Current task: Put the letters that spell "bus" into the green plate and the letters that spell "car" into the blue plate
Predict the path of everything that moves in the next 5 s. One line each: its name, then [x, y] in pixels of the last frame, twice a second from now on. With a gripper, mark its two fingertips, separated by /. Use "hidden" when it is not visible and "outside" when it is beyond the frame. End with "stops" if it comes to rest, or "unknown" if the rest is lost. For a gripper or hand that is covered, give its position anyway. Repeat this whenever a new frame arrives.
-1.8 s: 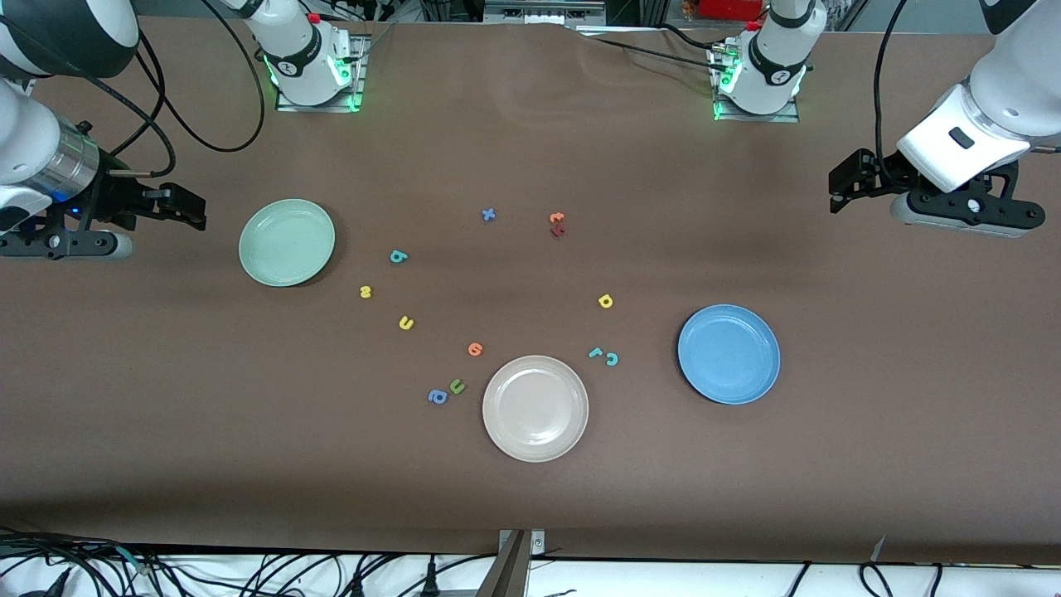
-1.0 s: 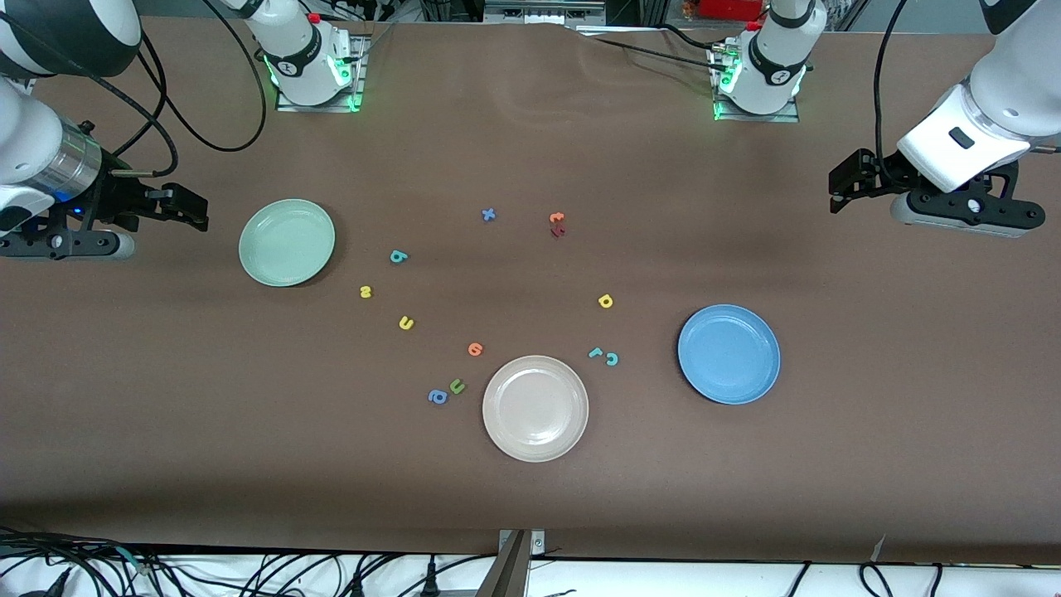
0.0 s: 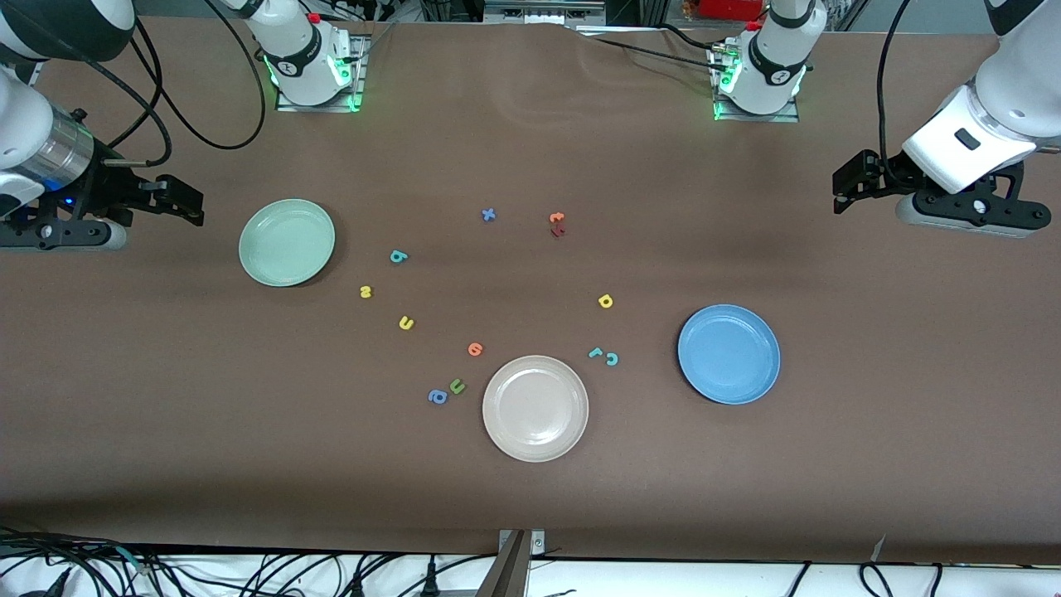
robot's left gripper: [838, 207]/[906, 217] [838, 207]/[906, 217] [838, 207]/[906, 217] [838, 207]/[906, 217] [838, 206]/[906, 216] [838, 206]/[905, 215] [829, 205]/[896, 216] [762, 219]/[821, 235] [651, 248]/[698, 271] [610, 277]/[646, 306] [587, 282]/[616, 310]
robot's right gripper: [134, 221]/[199, 221] [133, 216]/[198, 216] [133, 216]/[197, 216] [131, 216]/[195, 216] [143, 222]/[207, 223] [155, 231]/[217, 232] [155, 233]/[217, 234] [156, 232]/[218, 233] [201, 225]/[261, 232] [298, 244]/[350, 255] [339, 251]/[383, 259]

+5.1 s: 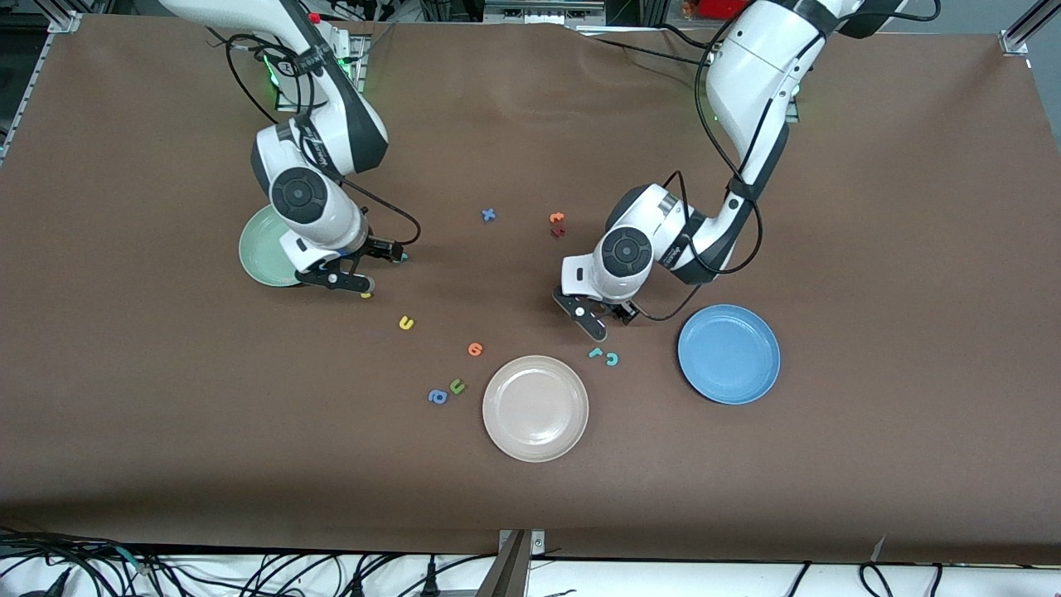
robot's left gripper: [589, 285]/[616, 312] [596, 291]/[614, 309] [603, 295]/[611, 305] [669, 312]/[678, 322] [696, 324]/[712, 344] [655, 320]/[686, 354] [619, 346]/[640, 385] [598, 345]/[609, 385] [602, 350]/[610, 388] [607, 345]/[613, 382] [609, 352]/[612, 375]
robot's right gripper: [347, 250]/[389, 258] [367, 257]/[407, 264] [378, 255]/[407, 261] [382, 256]/[407, 261] [387, 257]/[408, 262] [392, 258]/[407, 261] [359, 246]/[376, 250] [253, 244]/[271, 245] [258, 246]/[275, 247] [240, 248]/[283, 249] [296, 257]/[339, 265]

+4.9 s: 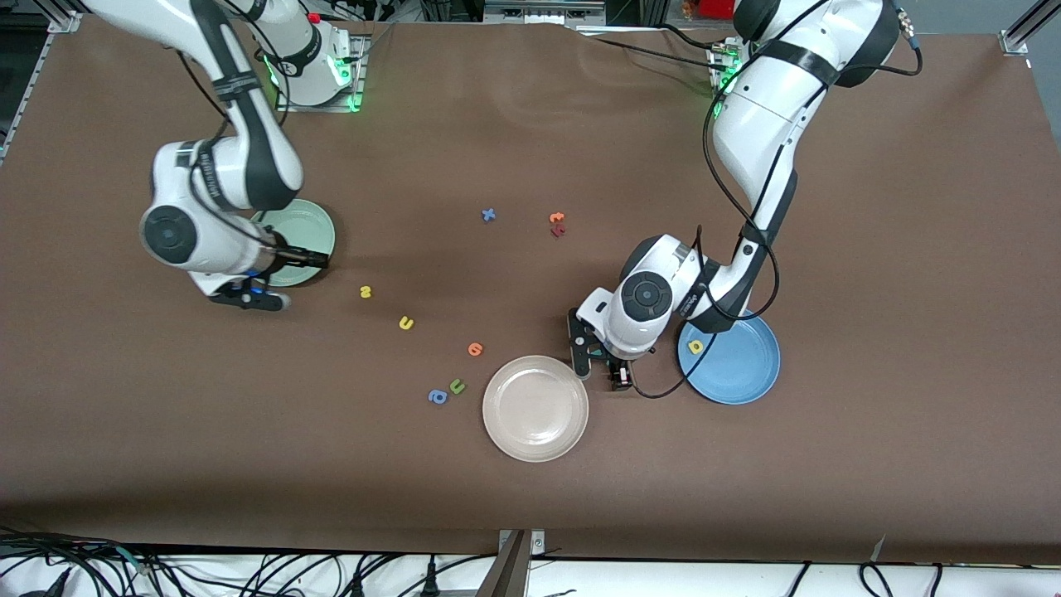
robot's left gripper: [609, 349]/[613, 377] [613, 358]/[616, 373] [658, 358]/[663, 374] [712, 359]/[722, 383] [645, 331]/[673, 370] [589, 330]/[624, 360] [576, 332]/[608, 361] [580, 338]/[598, 355] [594, 350]/[600, 356] [651, 350]/[658, 355] [714, 340]/[729, 349]
robot's right gripper: [280, 255]/[323, 262] [333, 271]/[373, 276] [352, 287]/[389, 289] [360, 288]/[383, 289] [357, 293]/[380, 292] [361, 295]/[371, 294] [353, 294]/[363, 293] [291, 252]/[302, 252] [283, 240]/[293, 240] [276, 240]/[301, 240] [282, 256]/[327, 261]

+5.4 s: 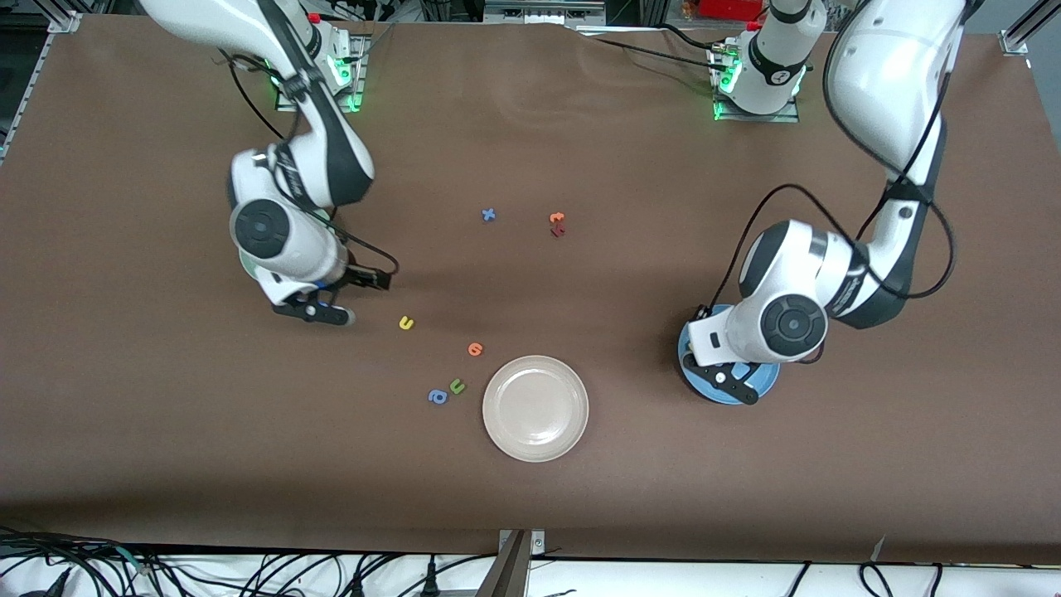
yellow letter u: [406, 323] [406, 323] hidden hidden hidden hidden hidden hidden hidden hidden [292, 227]
robot's left gripper: [704, 323]/[741, 345] [748, 288]/[808, 304] [827, 240]/[897, 247] [843, 221]/[909, 226] stops
robot's right gripper: [336, 278]/[381, 287] [374, 310]/[414, 321] [380, 316]/[416, 327] [388, 320]/[412, 327] [395, 324]/[406, 327] [378, 305]/[389, 308] [302, 247]/[315, 250] [280, 228]/[291, 229] [278, 225]/[298, 227] [260, 244]/[305, 250] [262, 270]/[313, 274]

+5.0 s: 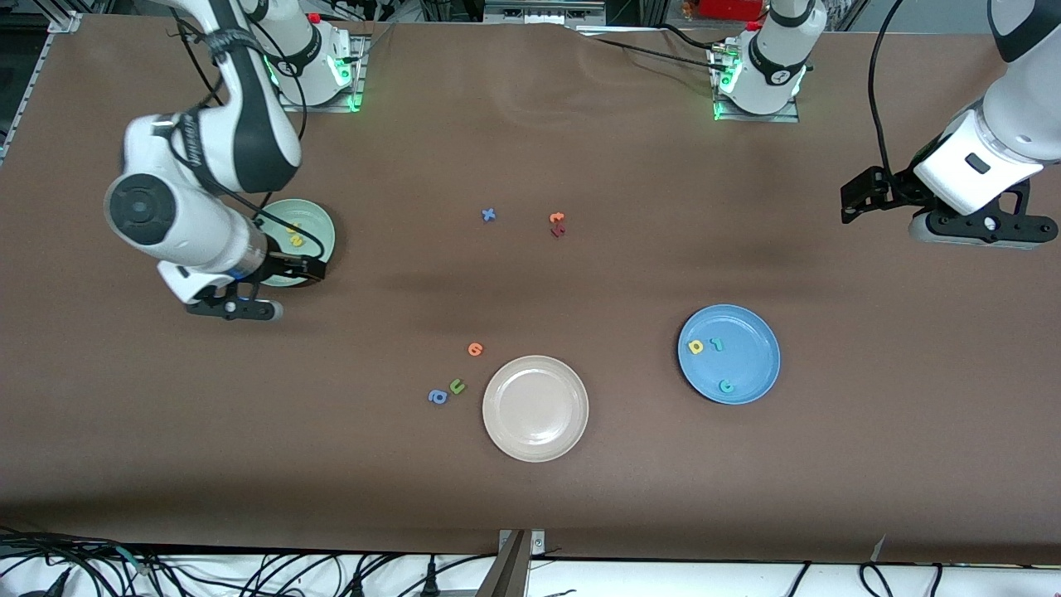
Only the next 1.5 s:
robot's right gripper: [265, 270]/[316, 275] [190, 247]/[246, 253] [176, 243]/[234, 249] [165, 239]/[225, 242]

